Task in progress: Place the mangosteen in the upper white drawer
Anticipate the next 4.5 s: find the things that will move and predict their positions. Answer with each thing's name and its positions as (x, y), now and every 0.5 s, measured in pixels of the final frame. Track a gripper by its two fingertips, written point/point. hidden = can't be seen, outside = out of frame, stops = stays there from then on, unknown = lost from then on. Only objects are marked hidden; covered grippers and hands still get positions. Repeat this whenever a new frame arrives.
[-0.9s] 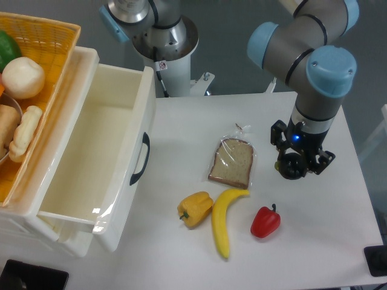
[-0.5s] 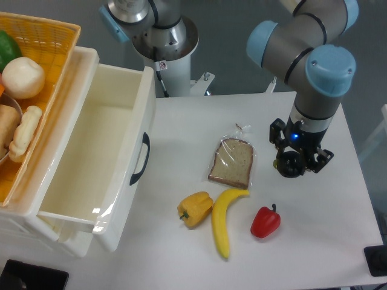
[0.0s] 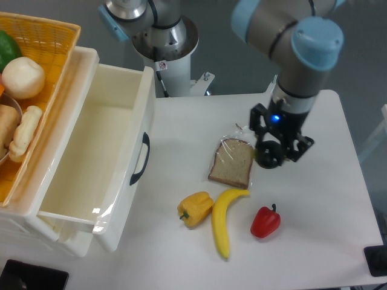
dark round mangosteen: (269, 155) (200, 132) (156, 125) (130, 132) (105, 139) (96, 148) (99, 158) (101, 164) stops
gripper: (271, 155)/(270, 154) (200, 128)/(199, 127) (138, 118)/(137, 118) (107, 128)/(107, 127) (101, 143)/(100, 140) (97, 152)/(94, 140) (97, 158)/(89, 131) (103, 158)/(89, 125) (191, 159)/(161, 132) (264, 160)/(230, 140)

